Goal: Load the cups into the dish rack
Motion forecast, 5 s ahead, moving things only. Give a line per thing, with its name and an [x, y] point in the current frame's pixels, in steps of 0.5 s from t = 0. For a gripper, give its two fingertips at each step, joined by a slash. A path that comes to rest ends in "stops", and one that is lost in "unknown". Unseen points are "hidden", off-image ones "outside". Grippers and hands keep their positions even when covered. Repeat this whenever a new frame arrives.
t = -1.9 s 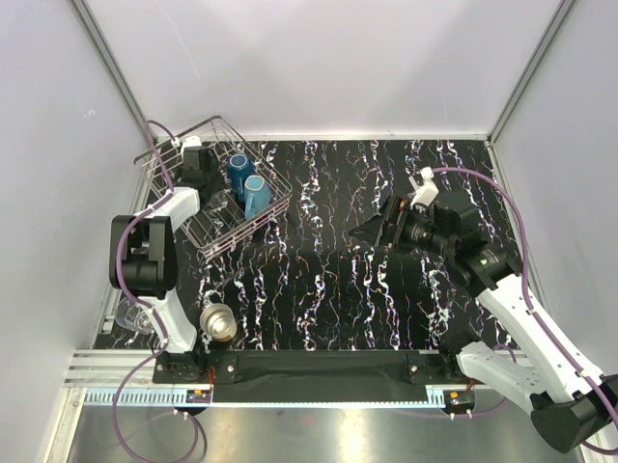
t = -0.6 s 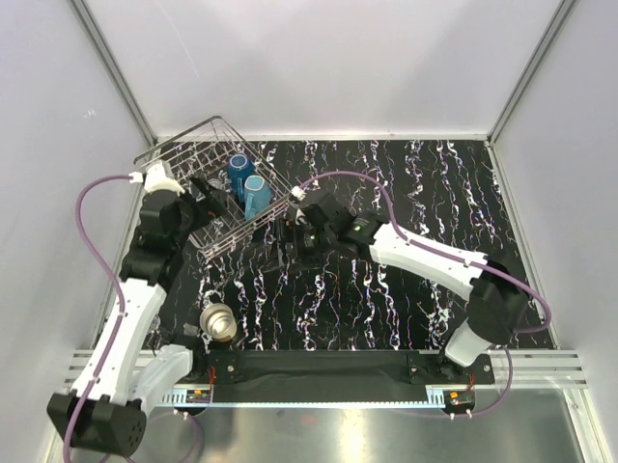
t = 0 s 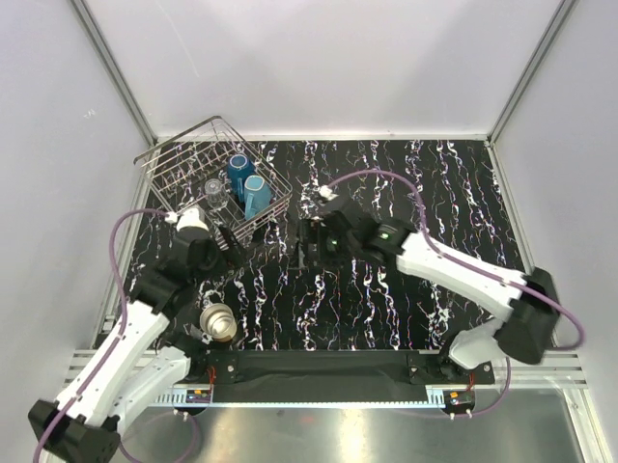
cream and brown metal cup: [218, 322] [218, 322] [218, 322] [218, 322] [218, 322] [218, 322] [217, 324] [260, 300] [283, 297] [289, 297] [289, 297]
robot's left gripper: [217, 263]/[246, 252] [231, 260]/[244, 253] [210, 290]/[225, 281] [205, 309]/[227, 295] [207, 315]/[229, 299] [214, 319]/[232, 306] [230, 315]/[232, 314] [276, 297]/[277, 297] [292, 293]/[320, 296] [261, 272]/[296, 276] [213, 267]/[247, 258]
robot's right gripper: [292, 265]/[321, 265] [318, 271]/[348, 271] [318, 272]/[348, 272] [324, 277]/[352, 277] [325, 276]/[353, 278] [325, 277]/[353, 278] [326, 277]/[353, 278] [337, 276]/[366, 278] [379, 272]/[408, 275] [359, 270]/[392, 272] [305, 277]/[333, 275]

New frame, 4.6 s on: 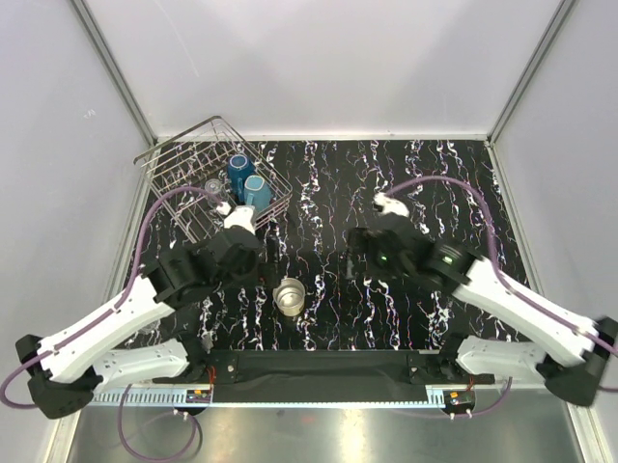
cream and brown metal cup: [289, 297] [289, 297] [289, 297] [288, 297] [286, 292] [312, 250] [333, 236] stops
robot's left gripper: [246, 271]/[282, 273] [212, 266]/[246, 257] [216, 265]/[249, 258] [223, 264]/[255, 258] [229, 263]/[259, 257] [261, 231]/[281, 232] [308, 220]/[316, 212] [327, 217]/[323, 207] [333, 230]/[324, 217] stops
robot's right gripper: [342, 268]/[375, 267] [295, 278]/[322, 278] [289, 288]/[311, 288] [293, 289]/[304, 290] [302, 290]/[302, 290] [336, 245]/[336, 245] [357, 235]/[357, 235] [363, 231]/[363, 231] [360, 232]/[360, 232] [357, 233]/[357, 233] [355, 231]/[355, 231]

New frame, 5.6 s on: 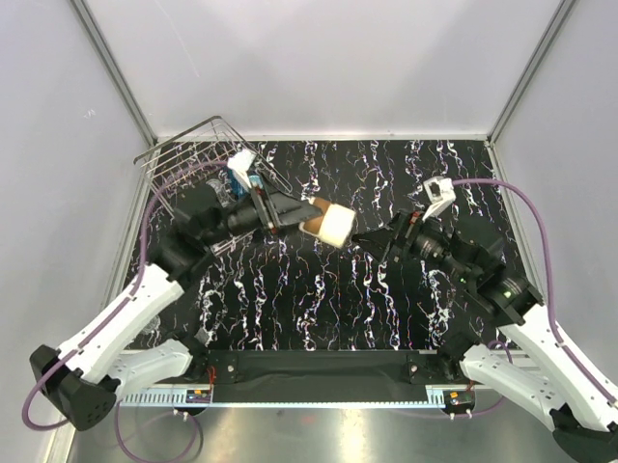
cream and brown metal cup: [327, 222] [245, 186] [207, 192] [219, 205] [223, 207] stops
robot's left gripper: [314, 217]/[319, 209] [209, 181]/[235, 171] [191, 188]/[214, 178] [203, 202]/[225, 193] [208, 208]/[229, 199] [212, 206]/[233, 197] [214, 205]/[237, 196] [212, 211]/[238, 201] [185, 201]/[216, 185] [146, 244]/[174, 220] [130, 292]/[149, 265]
robot's right gripper: [355, 236]/[377, 230] [380, 250]/[407, 249] [389, 255]/[416, 253] [393, 255]/[420, 255] [384, 253]/[411, 255] [371, 252]/[398, 256] [370, 251]/[396, 255] [370, 254]/[396, 257] [366, 255]/[392, 258] [359, 261]/[383, 263] [355, 269]/[377, 269]

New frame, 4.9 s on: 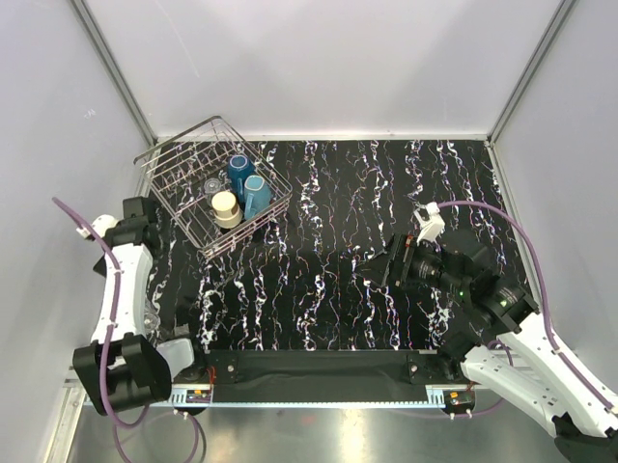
large clear tumbler: [137, 314] [137, 314] [137, 297] hidden [283, 276] [290, 286] [292, 292] [292, 292] [292, 292] [291, 291] [288, 284]
robot's left gripper: [131, 289]/[152, 261] [142, 306]/[153, 289] [146, 290]/[147, 289] [235, 219]/[236, 218] [293, 273]/[294, 273] [304, 291]/[305, 292] [301, 297]/[309, 302] [288, 274]/[315, 290] [226, 235]/[261, 245] [220, 250]/[253, 260] [216, 249]/[252, 261]
robot's right gripper: [356, 269]/[378, 269] [355, 270]/[377, 270] [354, 269]/[376, 271] [351, 260]/[376, 264] [364, 260]/[394, 269] [363, 262]/[395, 271] [360, 262]/[391, 271] [355, 263]/[386, 271] [301, 270]/[329, 272] [292, 280]/[316, 283] [299, 288]/[305, 289]

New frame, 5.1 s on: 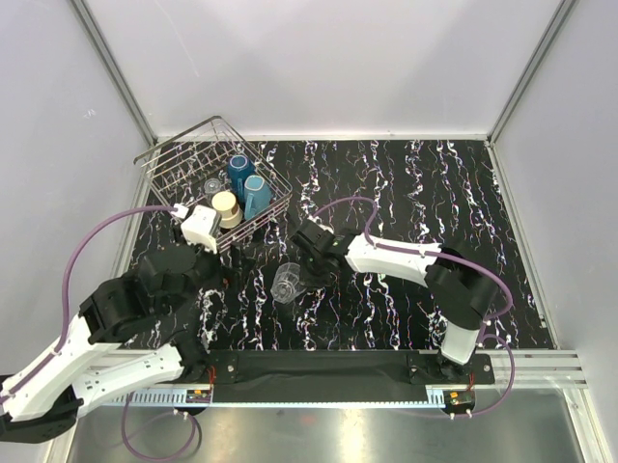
large clear tumbler: [288, 283] [295, 267] [343, 256] [378, 263] [394, 267] [391, 267] [392, 273] [392, 277] [388, 277] [385, 281] [380, 279]
robot's left gripper: [219, 248]/[254, 260] [225, 226]/[263, 238] [285, 225]/[315, 234] [356, 234]/[377, 226] [377, 251]/[393, 238] [380, 266]/[389, 252] [382, 278]/[385, 268] [379, 279]/[380, 272] [376, 279]/[377, 272] [376, 284]/[377, 276] [376, 286]/[376, 278]
robot's right gripper: [302, 288]/[304, 289] [304, 270]/[306, 271] [353, 255]/[355, 255] [395, 257]/[396, 256] [405, 260]/[406, 258] [394, 260]/[396, 258] [395, 267]/[396, 265] [390, 267]/[392, 265] [387, 267]/[389, 265] [385, 271]/[386, 269] [384, 276]/[388, 268]

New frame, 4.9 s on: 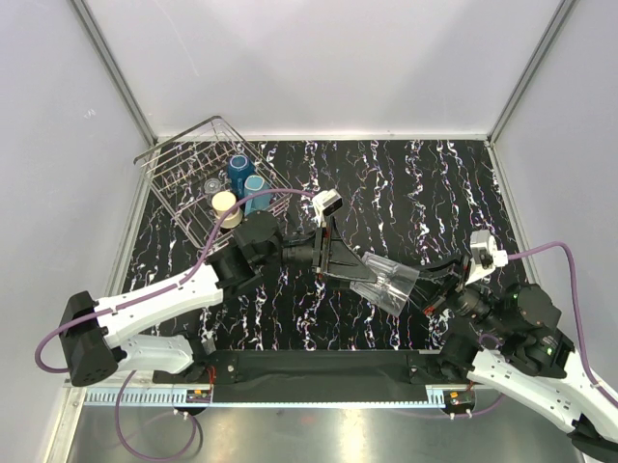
large clear tumbler: [384, 283] [360, 264] [275, 224] [203, 200] [182, 194] [180, 194] [181, 195] [181, 196] [187, 197] [191, 203] [191, 207]
robot's left gripper: [375, 286]/[376, 278] [355, 271]/[361, 265] [255, 225]/[277, 218] [177, 201]/[202, 190] [166, 198]/[188, 184] [169, 203]/[189, 189] [174, 209]/[192, 195] [178, 211]/[196, 197] [181, 211]/[198, 196] [185, 217]/[201, 201] [185, 218]/[199, 201]
robot's right gripper: [385, 273]/[386, 270] [389, 285]/[406, 264] [430, 267]/[451, 266] stops

